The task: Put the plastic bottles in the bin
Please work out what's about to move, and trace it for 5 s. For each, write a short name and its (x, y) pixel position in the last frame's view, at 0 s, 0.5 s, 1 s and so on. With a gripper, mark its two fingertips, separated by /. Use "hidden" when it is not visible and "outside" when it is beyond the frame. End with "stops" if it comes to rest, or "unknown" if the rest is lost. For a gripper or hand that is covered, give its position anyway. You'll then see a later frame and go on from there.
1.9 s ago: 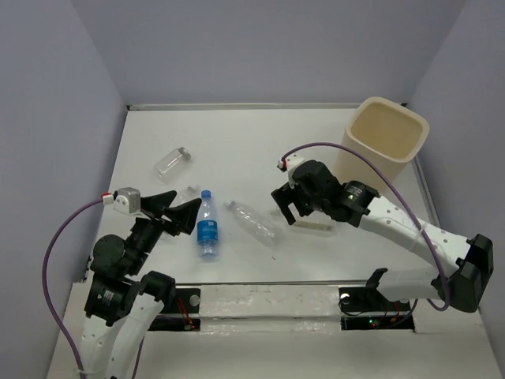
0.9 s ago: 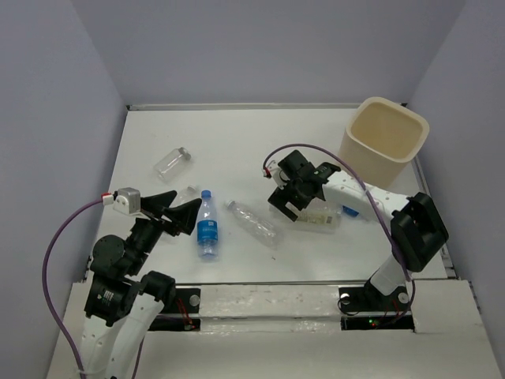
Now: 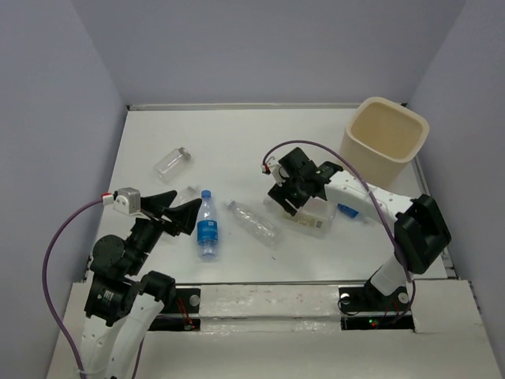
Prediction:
large clear square bottle with white cap: (301, 214) (295, 208) (295, 207) (290, 202) (289, 200) (288, 164) (361, 101) (399, 108) (384, 138) (372, 141) (369, 140)
robot's left gripper: (176, 191)/(200, 198) (178, 191)/(201, 197) (178, 191)/(202, 198) (179, 191)/(202, 198) (178, 190)/(202, 197) (178, 190)/(202, 197) (179, 190)/(203, 197) (179, 191)/(202, 200) (179, 191)/(203, 200) (172, 188)/(197, 192) (167, 189)/(192, 187)
robot's right gripper: (287, 209)/(296, 197) (286, 209)/(303, 192) (276, 208)/(289, 188) (270, 204)/(280, 185) (270, 201)/(281, 181) (272, 164)/(291, 145) (340, 87)/(373, 84) (402, 88)/(433, 98) (396, 91)/(430, 103) (272, 157)/(295, 143) (236, 224)/(254, 207)

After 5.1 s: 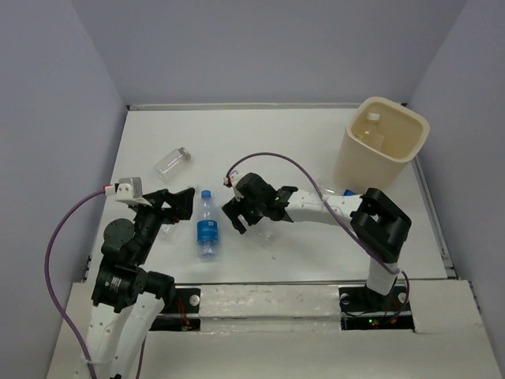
clear ribbed bottle with white cap: (252, 223) (260, 194) (381, 98) hidden hidden (385, 154) (385, 154) (385, 154) (385, 154) hidden (384, 154)
blue-label bottle with white cap: (346, 199) hidden (346, 199) (346, 199) (345, 200) (344, 200) (342, 201) (340, 201) (321, 157) hidden hidden
robot's right gripper: (235, 225)/(252, 209) (247, 200)/(259, 191) (397, 80)/(417, 87) (390, 90)/(423, 98) (313, 115)/(342, 103) (300, 193)/(322, 177) (316, 193)/(336, 178) (313, 192)/(328, 182) (331, 97)/(357, 94) (386, 88)/(411, 92) (366, 91)/(400, 97)

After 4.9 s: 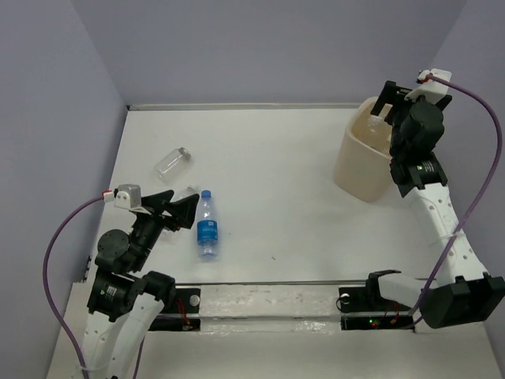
blue-label bottle with blue cap: (207, 225) (207, 225) (207, 225) (212, 226) (242, 191) (383, 102) (406, 110) hidden (387, 141) stops
robot's left gripper: (173, 190)/(197, 193) (168, 188)/(193, 189) (161, 187)/(187, 185) (161, 187)/(187, 186) (160, 187)/(186, 187) (161, 189)/(187, 190) (163, 190)/(188, 193) (162, 190)/(188, 193) (153, 188)/(179, 186) stops
robot's right gripper: (385, 91)/(420, 99) (244, 166)/(270, 160) (204, 204)/(226, 203) (201, 209)/(216, 209) (227, 189)/(240, 188) (413, 56)/(435, 66) (400, 87)/(420, 90) (380, 80)/(417, 89) (230, 180)/(253, 179) (183, 197)/(202, 202) (174, 196)/(192, 201)

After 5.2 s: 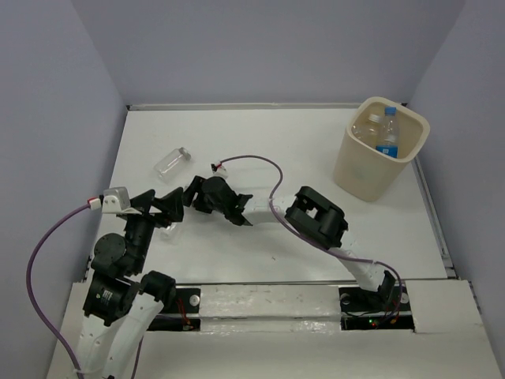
blue-label bottle with blue cap: (387, 141) (387, 141) (387, 141) hidden hidden (397, 144) (399, 146) hidden (398, 146) stops
tall clear bottle with blue-and-white cap: (178, 213) (217, 196) (301, 136) (407, 86) (394, 102) (387, 118) (374, 119) stops
robot's left gripper: (153, 189)/(180, 186) (154, 189)/(181, 187) (156, 189)/(183, 188) (156, 190)/(183, 190) (156, 190)/(182, 190) (156, 190)/(182, 190) (158, 189)/(184, 190) (156, 188)/(183, 186) (152, 187)/(179, 182) (161, 177)/(190, 171) (164, 164)/(190, 167)
robot's right gripper: (180, 199)/(193, 203) (207, 203)/(221, 206) (309, 114)/(329, 118) (405, 67)/(430, 74) (386, 84)/(408, 86) (380, 105)/(401, 108) (363, 116)/(395, 116) (304, 94)/(334, 96) (213, 163)/(236, 165) (227, 184)/(249, 183) (229, 210)/(250, 203)

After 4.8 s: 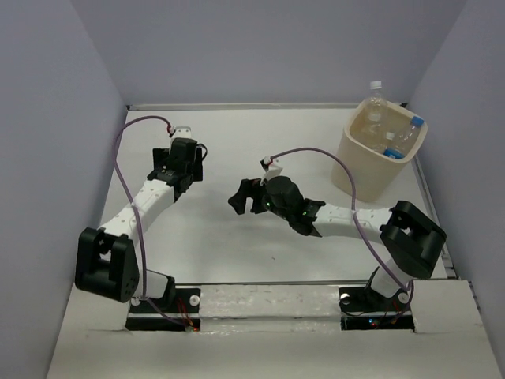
short clear jar with silver lid: hidden hidden hidden (175, 163) (175, 156) (224, 177) (234, 192) (235, 192) (285, 151) hidden hidden
robot's left gripper: (163, 171)/(190, 170) (160, 151)/(185, 156) (163, 158)/(187, 163) (165, 162)/(188, 165) (175, 161)/(195, 162) (219, 178)/(237, 188) (233, 196)/(248, 209) (235, 197)/(249, 213) (229, 192)/(247, 212) (218, 189)/(239, 206) (214, 189)/(235, 206)
robot's right gripper: (229, 199)/(251, 194) (228, 219)/(248, 211) (224, 225)/(244, 215) (225, 219)/(245, 208) (241, 201)/(260, 191) (244, 189)/(261, 176) (235, 191)/(252, 181) (227, 193)/(239, 187) (266, 152)/(284, 148) (407, 87)/(438, 99) (396, 120)/(424, 126)

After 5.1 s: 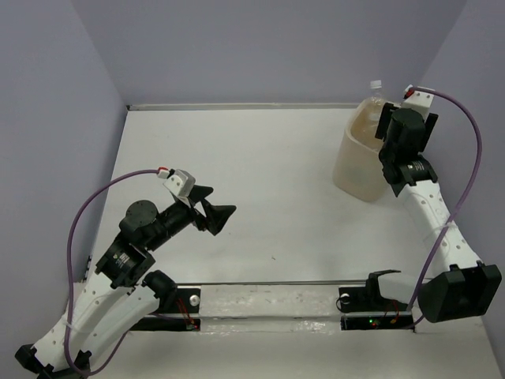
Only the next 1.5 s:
robot's left gripper: (214, 189)/(235, 206) (212, 188)/(235, 204) (211, 187)/(234, 201) (202, 184)/(226, 198)
robot's right gripper: (393, 122)/(420, 129) (381, 130)/(410, 139) (390, 110)/(423, 121) (359, 128)/(384, 127)

